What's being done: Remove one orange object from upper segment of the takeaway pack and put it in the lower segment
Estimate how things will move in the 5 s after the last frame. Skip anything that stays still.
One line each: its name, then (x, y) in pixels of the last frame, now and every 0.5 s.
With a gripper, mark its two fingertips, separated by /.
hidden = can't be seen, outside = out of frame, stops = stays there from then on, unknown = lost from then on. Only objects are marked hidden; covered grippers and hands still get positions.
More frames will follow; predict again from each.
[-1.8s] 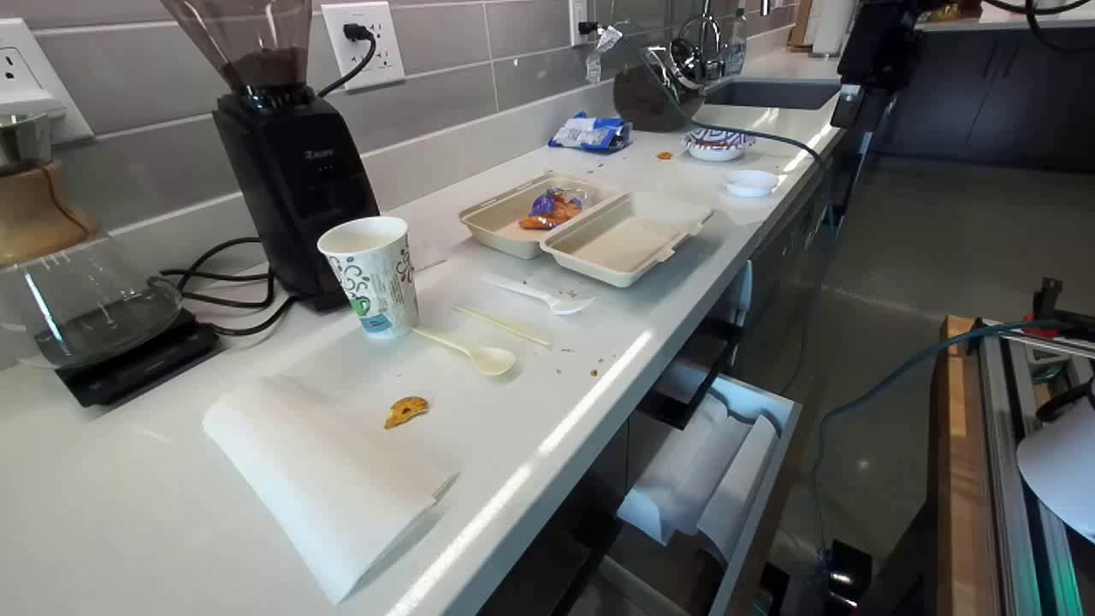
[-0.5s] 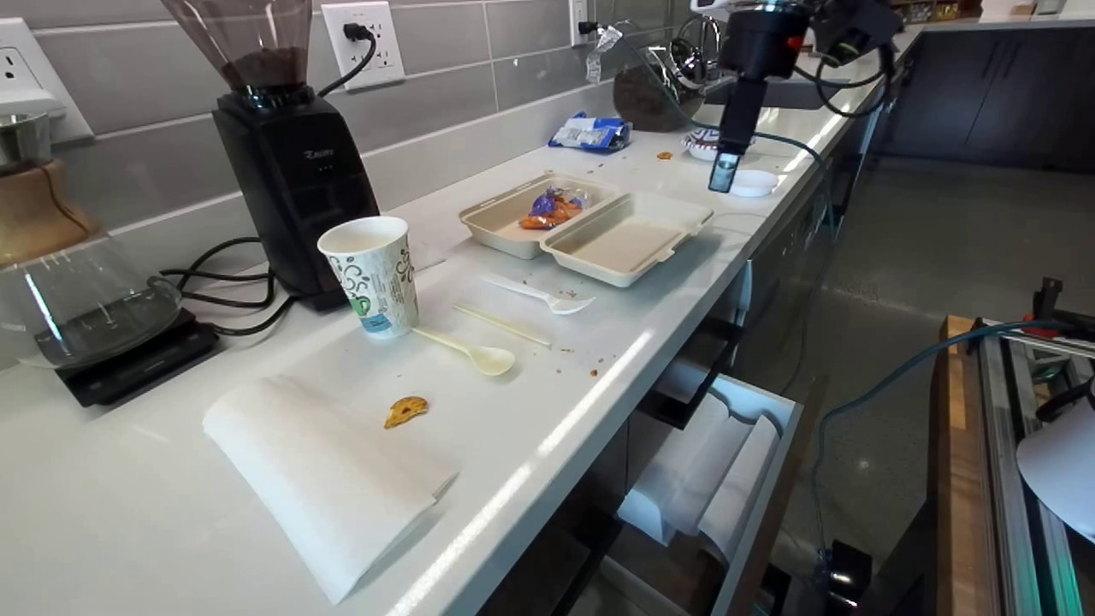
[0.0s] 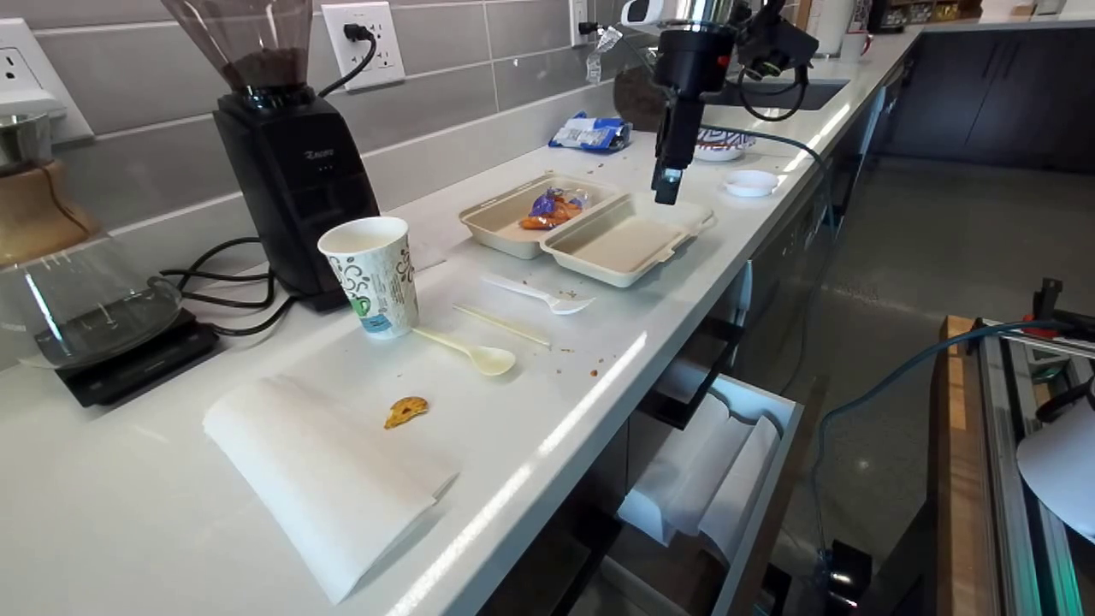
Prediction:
gripper: (659, 191)/(665, 204) (646, 188)/(643, 201) (609, 194)/(597, 207) (577, 200)/(571, 205) (568, 201)/(568, 201) (562, 193)/(562, 193) (562, 199)/(561, 199) (558, 202)/(558, 202) (556, 199)/(555, 200) (559, 200)/(555, 204) (555, 198)/(548, 206)

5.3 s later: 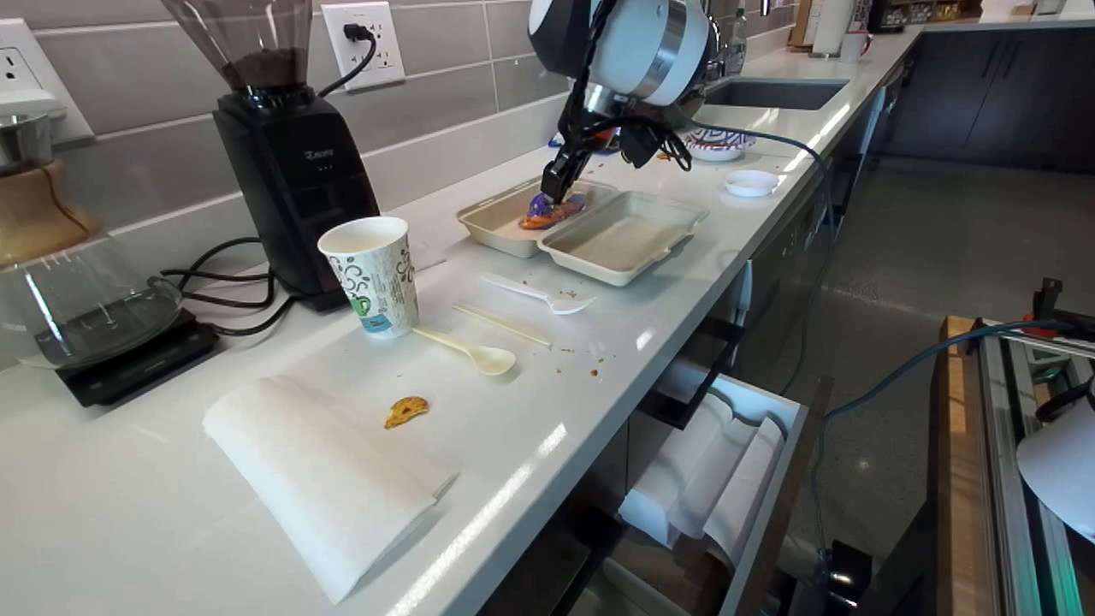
orange baby carrot: (558, 210) (556, 208) (556, 206) (562, 198) (565, 195) (574, 179) (583, 158) (597, 163) (613, 183) (619, 218) (619, 243)
gripper: (552, 204)/(545, 211) (550, 207)/(548, 209) (550, 206)/(548, 208) (564, 193)/(562, 195) (571, 189)/(569, 191) (580, 172)/(578, 174) (591, 147)/(589, 148) (598, 141)/(596, 142) (619, 163)/(618, 163) (627, 208)/(628, 208) (614, 223)/(615, 225)

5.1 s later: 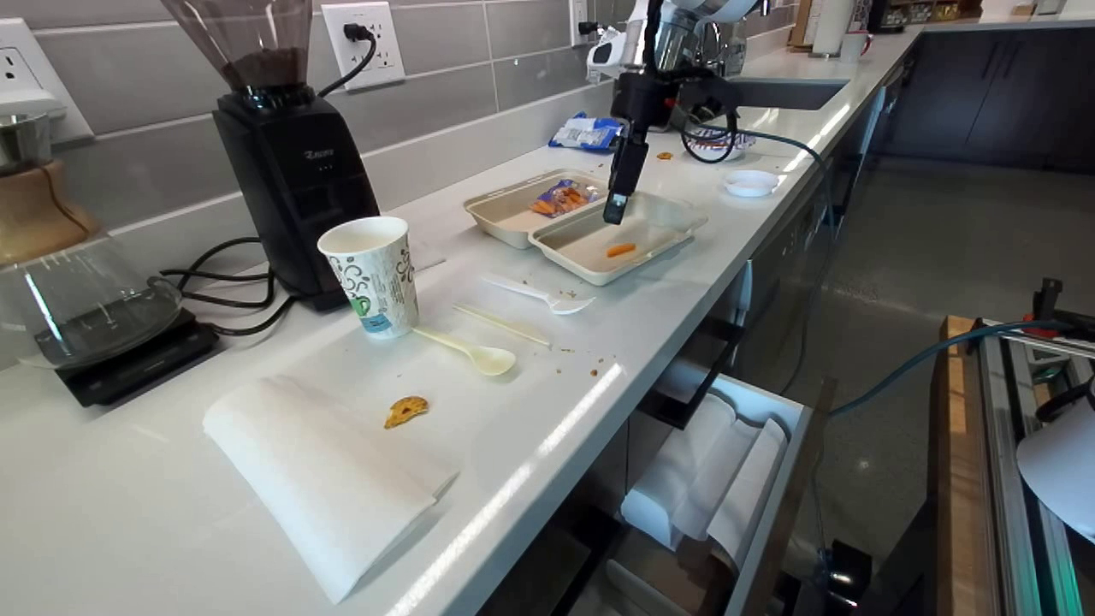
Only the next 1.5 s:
gripper: (612, 220)/(614, 224) (606, 201)/(611, 208) (620, 154)/(611, 170) (647, 136)/(633, 150)

